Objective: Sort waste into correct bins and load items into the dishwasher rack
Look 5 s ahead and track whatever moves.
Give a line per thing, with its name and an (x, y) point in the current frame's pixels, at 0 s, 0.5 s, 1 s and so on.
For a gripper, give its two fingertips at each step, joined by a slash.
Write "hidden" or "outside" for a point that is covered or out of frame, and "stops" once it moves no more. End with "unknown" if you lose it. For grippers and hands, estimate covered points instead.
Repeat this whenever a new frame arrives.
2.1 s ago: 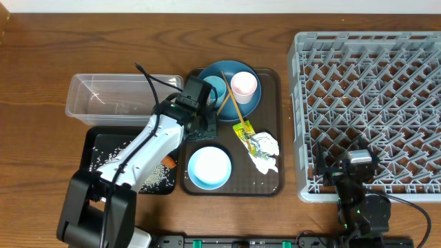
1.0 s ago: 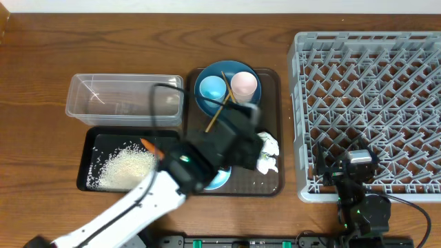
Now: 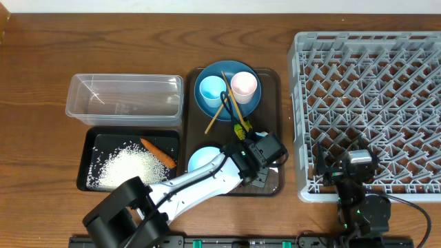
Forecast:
yellow-green snack wrapper: (250, 141) (250, 141) (250, 140) (251, 139) (251, 139) (251, 139) (251, 139) (251, 139) (251, 143) (250, 150) (248, 154)
left gripper: (248, 169)/(262, 179) (256, 167)/(273, 178) (257, 163)/(268, 172) (255, 167)/(263, 174) (259, 174)/(269, 182) (263, 175)/(274, 185) (262, 173)/(273, 183) (262, 171)/(271, 180) (263, 172)/(269, 178) (265, 176)/(269, 180) (265, 177)/(269, 181)

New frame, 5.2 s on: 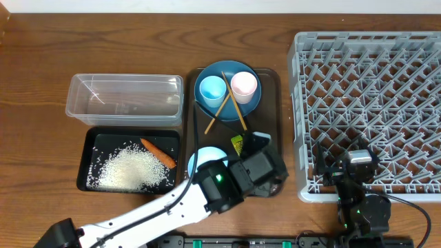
left gripper: (265, 178)/(269, 181) (210, 138)/(214, 141) (165, 112)/(170, 113) (151, 108)/(156, 109) (148, 108)/(170, 112) (181, 111)/(198, 127) (224, 144)/(243, 157) (258, 168)/(277, 180) (257, 163)/(272, 174) (257, 159)/(264, 167) (244, 148)/(250, 154)

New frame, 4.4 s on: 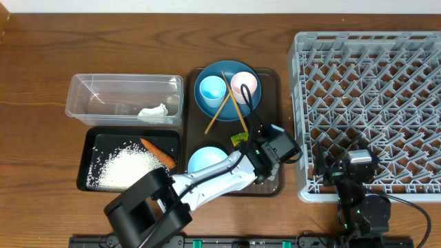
left gripper: (259, 161)/(267, 169) (246, 150)/(253, 156) (233, 139)/(239, 143) (220, 128)/(225, 130) (150, 105)/(154, 106) (117, 101)/(133, 98) (154, 105)/(170, 112) (200, 126)/(215, 137) (231, 156)/(251, 160) (244, 168)/(265, 169) (245, 169)/(265, 170)

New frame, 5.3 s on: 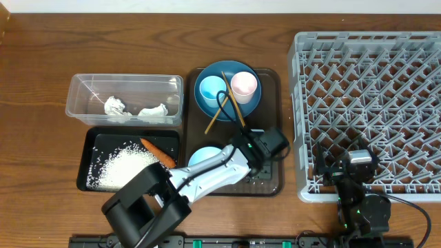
yellow-green snack wrapper: hidden (249, 156) (251, 157) (259, 158) (259, 145) (184, 104) (131, 98) (127, 106) (131, 109) hidden (125, 110)
left gripper: (245, 170)/(265, 171) (248, 172)/(266, 174) (252, 172)/(263, 173) (257, 172)/(261, 173) (253, 163)/(257, 163) (185, 121)/(190, 122) (135, 107)/(139, 108) (124, 96)/(134, 101) (147, 84)/(159, 97) (185, 86)/(198, 96) (194, 86)/(213, 87)

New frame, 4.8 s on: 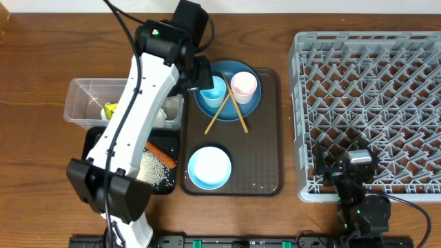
light blue cup: (213, 91) (213, 91) (213, 91) (213, 91) (213, 91) (213, 91) (213, 91) (213, 91) (213, 92) (209, 89) (205, 86)
left gripper: (190, 84)/(209, 85) (200, 90)/(219, 89) (200, 93)/(217, 91) (199, 96)/(215, 94) (199, 97)/(214, 95) (202, 98)/(214, 95) (203, 99)/(213, 95) (204, 99)/(212, 95) (205, 99)/(210, 95) (199, 98)/(204, 94) (191, 97)/(195, 93)

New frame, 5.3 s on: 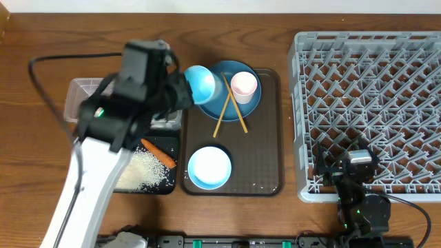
light blue cup: (202, 85) (237, 109) (256, 109) (254, 100) (245, 97) (245, 108) (252, 118) (255, 122) stops
left gripper: (186, 96)/(190, 92) (215, 112)/(218, 107) (234, 110)/(237, 105) (234, 101)/(237, 97) (225, 99)/(228, 94) (225, 107)/(228, 103) (232, 116)/(236, 112) stops
right gripper: (319, 143)/(362, 139) (318, 144)/(362, 139) (308, 149)/(348, 141) (291, 163)/(317, 147) (284, 167)/(292, 146) (278, 152)/(274, 129) (282, 146)/(278, 118) (275, 144)/(279, 117) (272, 141)/(278, 116) (269, 138)/(277, 114) (264, 143)/(274, 114)

